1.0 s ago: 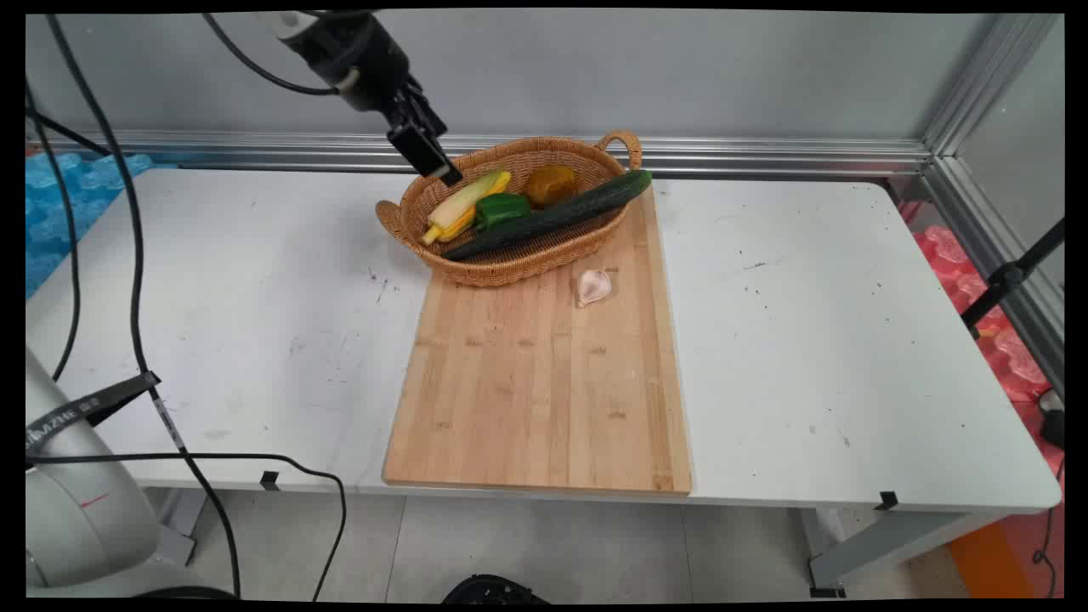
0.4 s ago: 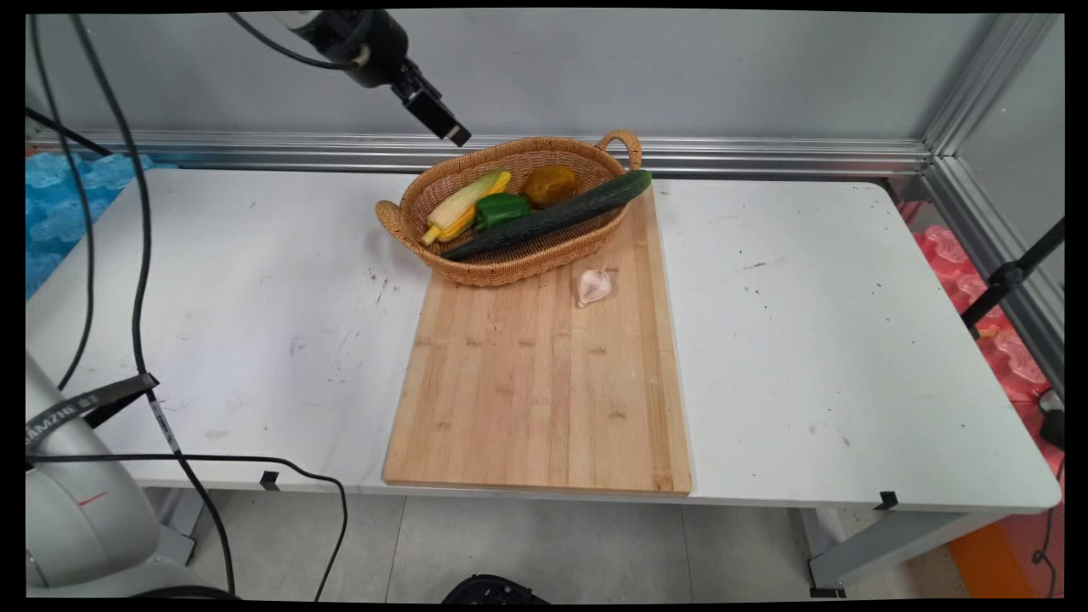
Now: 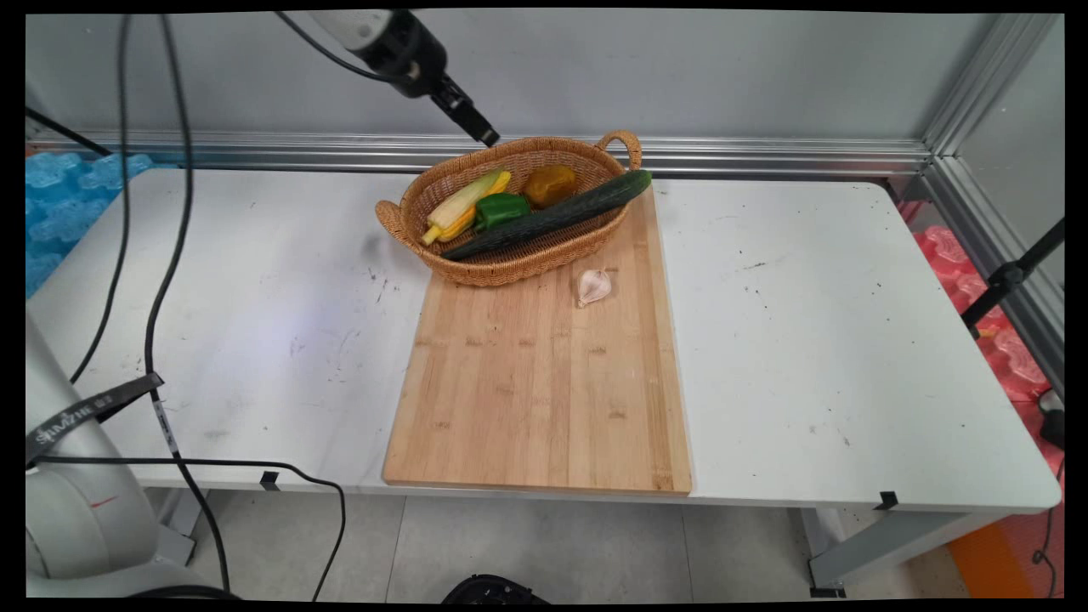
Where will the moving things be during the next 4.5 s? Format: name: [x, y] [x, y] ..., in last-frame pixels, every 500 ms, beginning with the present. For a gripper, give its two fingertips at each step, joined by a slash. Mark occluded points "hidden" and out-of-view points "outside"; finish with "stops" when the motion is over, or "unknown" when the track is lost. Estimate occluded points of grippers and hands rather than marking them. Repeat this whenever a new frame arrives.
brown potato: [551, 187] [551, 187] [551, 187] [550, 186] [543, 171] [538, 147] [547, 163] [559, 219] [575, 281] [587, 315]
black robot gripper: [493, 143]/[486, 134] [530, 168]/[522, 158] [556, 195]/[546, 180] [562, 198]/[550, 181] [555, 184]/[545, 166] [546, 165]/[539, 142] [548, 185]/[544, 152] [552, 242]/[555, 203] [566, 304]/[574, 264] [576, 337]/[587, 299]

